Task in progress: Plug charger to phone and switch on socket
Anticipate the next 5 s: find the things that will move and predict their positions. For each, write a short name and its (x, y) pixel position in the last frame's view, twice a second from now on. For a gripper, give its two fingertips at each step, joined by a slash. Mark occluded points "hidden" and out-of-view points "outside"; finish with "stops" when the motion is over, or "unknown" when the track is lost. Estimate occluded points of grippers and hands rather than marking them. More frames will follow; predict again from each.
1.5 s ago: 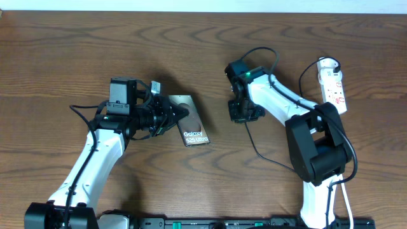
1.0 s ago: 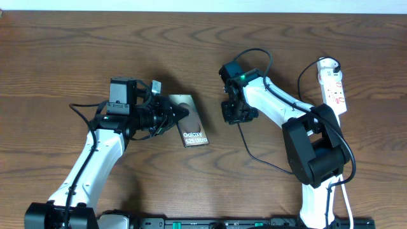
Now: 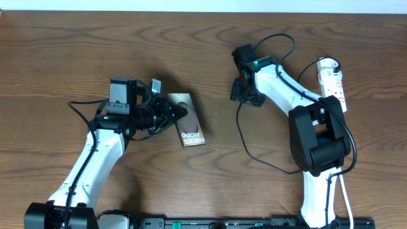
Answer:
Galaxy smartphone: (187, 120) (190, 114) (193, 109) (195, 97) (198, 84) (204, 85) stops
black charger cable: (298, 171) (304, 169) (310, 167) (310, 167) (299, 171) (294, 171) (293, 170) stops
robot's left gripper: (185, 112)/(186, 112) (185, 112)/(185, 112) (188, 110)/(189, 110) (196, 90)/(196, 90) (192, 72)/(193, 71) (204, 77)/(204, 76) stops
robot's right gripper: (237, 97)/(251, 101) (246, 98)/(246, 98) (241, 105)/(241, 105) (253, 125)/(253, 125) (229, 145)/(229, 145) (223, 141)/(223, 141) (221, 139)/(221, 139) (219, 137)/(219, 137) (217, 137)/(217, 137) (219, 141)/(219, 141) (219, 141)/(219, 141)

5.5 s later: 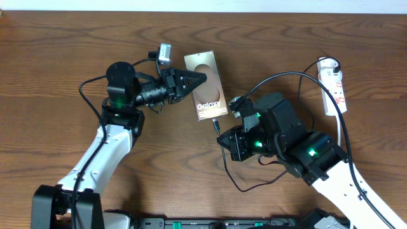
Galaxy smartphone: (206, 86) (205, 85) (205, 86) (206, 86) (205, 84) (202, 82) (199, 78) (197, 77) (197, 75) (204, 83) (211, 100)
black charger cable: (291, 169) (291, 169) (290, 168) (289, 167) (288, 167) (287, 167) (285, 165) (284, 165) (284, 164) (286, 165) (294, 168)
robot's left gripper: (205, 77)/(205, 77) (205, 77)/(205, 76) (202, 74)/(203, 74) (205, 77)/(205, 77) (204, 75)/(204, 75) (203, 74)/(203, 74) (198, 71)/(199, 70) (197, 69)/(198, 68) (197, 67)/(197, 67) (201, 71)/(202, 70) (209, 93)/(209, 93)
robot's right gripper: (218, 139)/(218, 139) (217, 137)/(217, 137) (214, 129)/(214, 129) (212, 129)/(221, 125) (208, 134)/(213, 131) (212, 128)/(212, 128) (206, 122)/(206, 122) (206, 120)/(206, 120) (206, 118)/(206, 118) (205, 124)/(213, 121) (234, 134)/(261, 127)

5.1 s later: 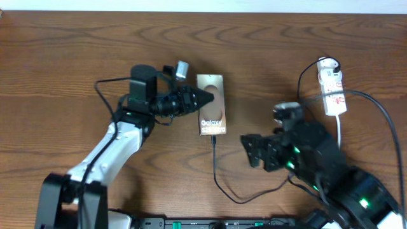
Galaxy smartphone: (212, 104) (206, 122) (203, 128) stops
robot's left gripper: (212, 98)/(213, 98) (209, 118)/(209, 118) (202, 124)/(204, 123) (199, 124)/(204, 122) (196, 121)/(208, 118) (191, 120)/(205, 117) (190, 120)/(205, 117) (185, 116)/(201, 113) (170, 116)/(189, 113) (134, 111)/(160, 108) (97, 141)/(135, 135)
robot's right gripper: (243, 138)/(274, 131) (255, 142)/(289, 136) (256, 140)/(291, 135) (256, 140)/(291, 135) (256, 140)/(291, 135) (257, 138)/(292, 134) (251, 134)/(285, 135) (245, 120)/(274, 131) (263, 120)/(292, 135) (347, 141)/(347, 141) (360, 112)/(360, 112)

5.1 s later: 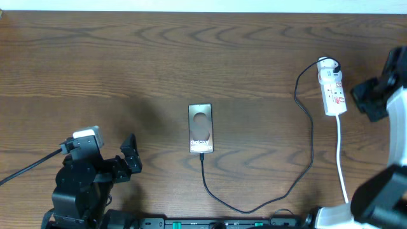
robot's left gripper: (95, 142)/(133, 136) (94, 152)/(132, 146) stops
robot's right gripper: (361, 102)/(361, 102) (348, 88)/(348, 88) (342, 82)/(342, 82) (342, 82)/(342, 82) (339, 84)/(339, 84) (344, 95)/(344, 95) (398, 83)/(398, 83) outside outside (388, 177)/outside (379, 170)/outside

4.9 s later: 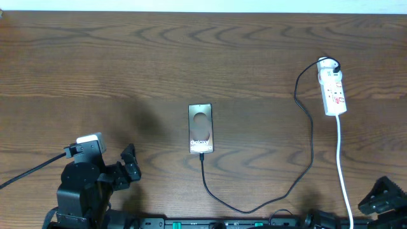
robot's left gripper: (95, 153)/(132, 146) (94, 153)/(132, 146) (94, 153)/(132, 146) (94, 153)/(132, 146) (94, 153)/(132, 146) (94, 153)/(132, 146) (94, 153)/(132, 146) (91, 155)/(129, 148) (88, 159)/(124, 150) (94, 132)/(129, 127) (101, 132)/(133, 127)
robot's right gripper: (384, 178)/outside (339, 130)/(381, 141) (301, 119)/(338, 115) (294, 128)/(327, 126) (296, 129)/(329, 130) stops

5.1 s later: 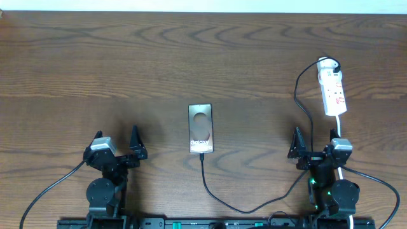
robot's left gripper: (102, 132)/(134, 127) (105, 132)/(137, 128) (105, 131)/(139, 129) (108, 131)/(142, 130) stops

